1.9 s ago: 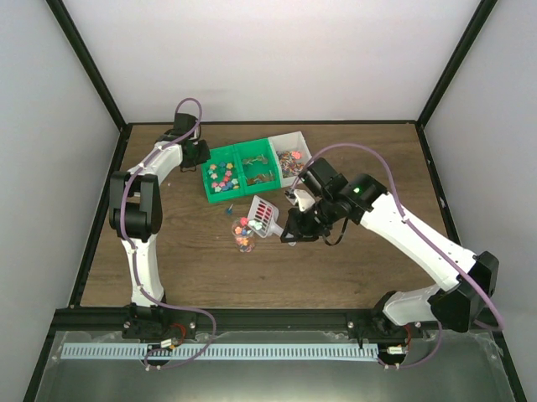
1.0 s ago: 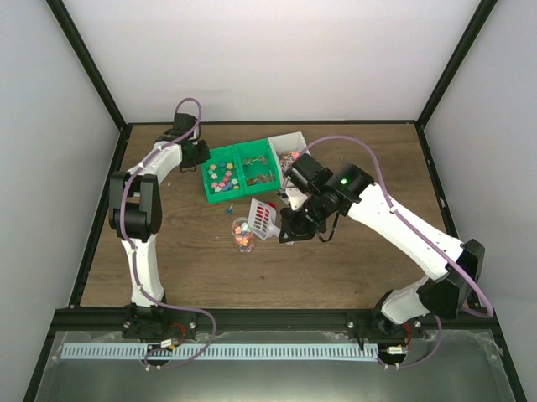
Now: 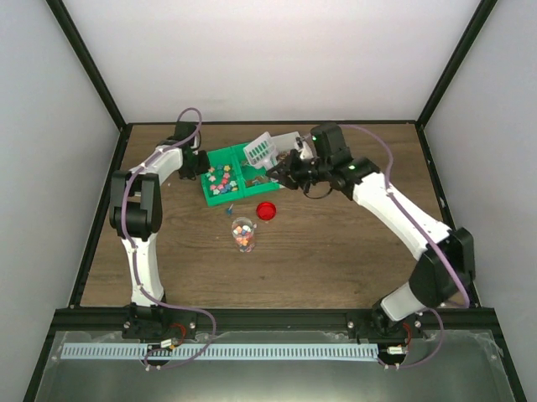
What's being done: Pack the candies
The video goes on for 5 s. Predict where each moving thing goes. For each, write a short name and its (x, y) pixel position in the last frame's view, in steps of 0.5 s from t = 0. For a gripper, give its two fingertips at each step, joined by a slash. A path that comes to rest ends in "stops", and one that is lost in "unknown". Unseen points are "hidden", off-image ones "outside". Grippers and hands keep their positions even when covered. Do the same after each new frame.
white slotted scoop: (263, 154) (251, 161) (241, 172) (232, 183) (222, 194) (221, 192) (219, 188) stops
blue star candy: (224, 190) (217, 193) hidden hidden hidden hidden hidden hidden hidden (221, 174) (222, 174)
robot's right gripper: (268, 174)/(269, 176) (248, 170)/(249, 173) (234, 174)/(235, 177) (221, 188)/(223, 191) (221, 194)/(222, 197) (216, 189)/(217, 191) (214, 187)/(215, 190) (216, 185)/(217, 187) (216, 187)/(217, 189) (223, 195)/(224, 196) (226, 197)/(227, 198)

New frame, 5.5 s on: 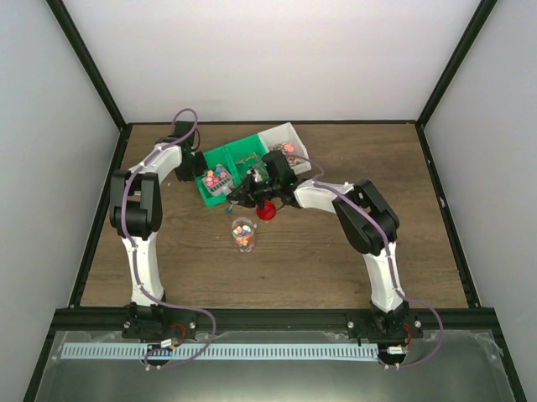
white slotted scoop: (221, 185) (220, 184) (225, 180) (227, 177) (246, 191) (265, 205) (271, 216) (270, 219) stops
blue star candy: (223, 174) (221, 175) (224, 170) (222, 164) (243, 180) (264, 195) (269, 209) (262, 212) (251, 210) (248, 211) hidden
robot's right gripper: (228, 198)/(230, 199) (229, 197)/(231, 199) (237, 199)/(238, 200) (245, 196)/(246, 198) (269, 210)/(270, 211) (285, 227)/(286, 228) (288, 240)/(290, 241) stops

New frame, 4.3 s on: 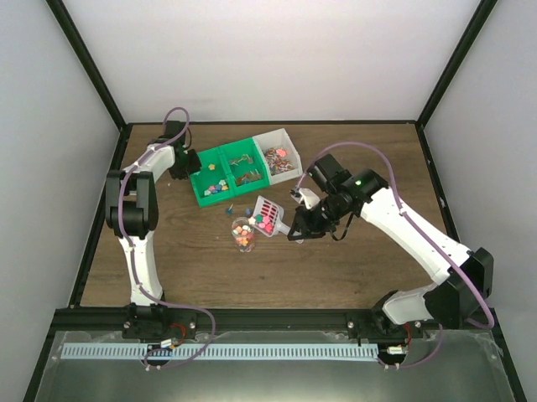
robot's right gripper: (290, 238)/(292, 238) (286, 238)/(289, 238) (287, 237)/(289, 237) (280, 233)/(282, 233) (276, 232)/(279, 231) (276, 239)/(279, 239) (278, 236)/(281, 236) stops

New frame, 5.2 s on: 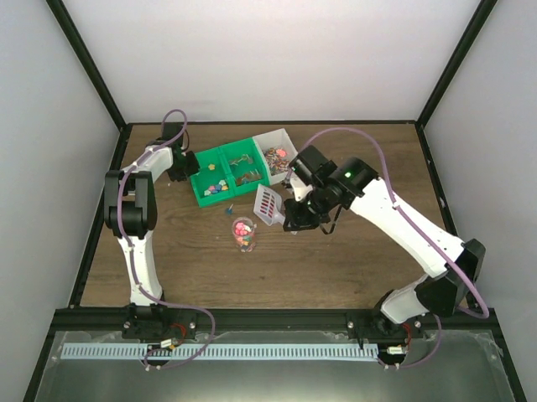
white slotted scoop: (271, 208) (312, 178) (311, 181) (307, 190) (310, 198) stops
robot's left gripper: (188, 174)/(195, 171) (189, 174)/(196, 170) (188, 171)/(197, 166) (188, 169)/(197, 165) (187, 176)/(196, 172) (190, 177)/(193, 176) (192, 174)/(194, 173) (197, 163)/(201, 162) (192, 166)/(201, 164) (184, 168)/(196, 164) (185, 168)/(197, 164)
robot's right gripper: (285, 229)/(288, 228) (316, 198)/(318, 199) (313, 197)/(313, 198) (311, 212)/(312, 214) (314, 212)/(319, 222) (321, 205)/(330, 215) (325, 206)/(339, 218) (323, 209)/(331, 216) (276, 198)/(285, 200) (258, 206)/(270, 206) (262, 211)/(273, 210)

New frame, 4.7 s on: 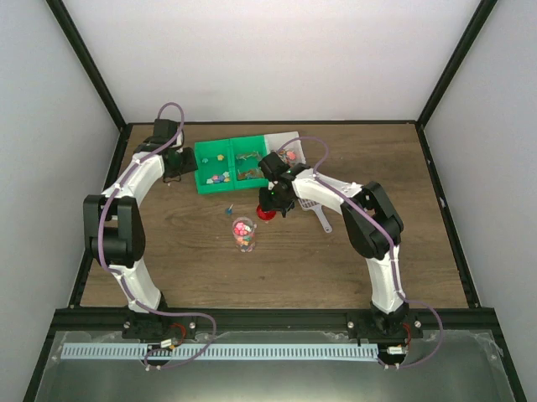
robot's right gripper: (262, 208)/(273, 208) (262, 209)/(271, 209) (263, 207)/(268, 207) (278, 202)/(283, 202) (272, 201)/(282, 201) (265, 206)/(273, 206) (262, 209)/(271, 209) (263, 210)/(270, 209) (266, 201)/(273, 201) (288, 203)/(298, 204) (277, 206)/(290, 206)

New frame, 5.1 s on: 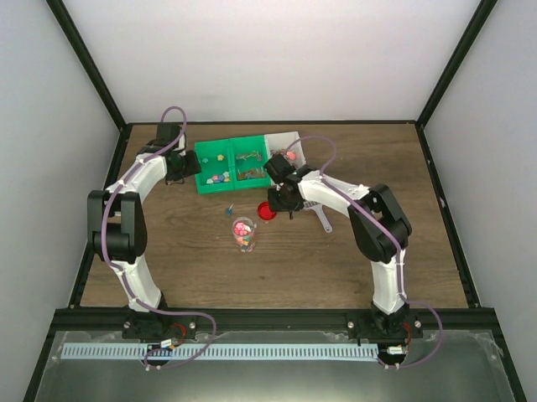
red jar lid: (267, 210) (267, 210) (266, 208) (259, 210) (254, 212) (254, 212) (254, 213) (254, 211) (258, 207) (275, 188) (283, 172)
robot's left gripper: (189, 171)/(200, 167) (189, 173)/(201, 169) (189, 174)/(201, 169) (189, 174)/(201, 170) (188, 176)/(202, 171) (187, 176)/(202, 171) (188, 176)/(202, 171) (188, 176)/(202, 171) (188, 176)/(202, 171) (184, 173)/(205, 166) (189, 156)/(212, 146)
robot's right gripper: (274, 206)/(286, 206) (271, 210)/(277, 209) (271, 210)/(275, 209) (271, 211)/(275, 211) (257, 196)/(267, 195) (256, 204)/(264, 203) (260, 212)/(266, 211) (263, 211)/(263, 211) (268, 210)/(268, 210) (282, 190)/(282, 190) (288, 171)/(288, 171)

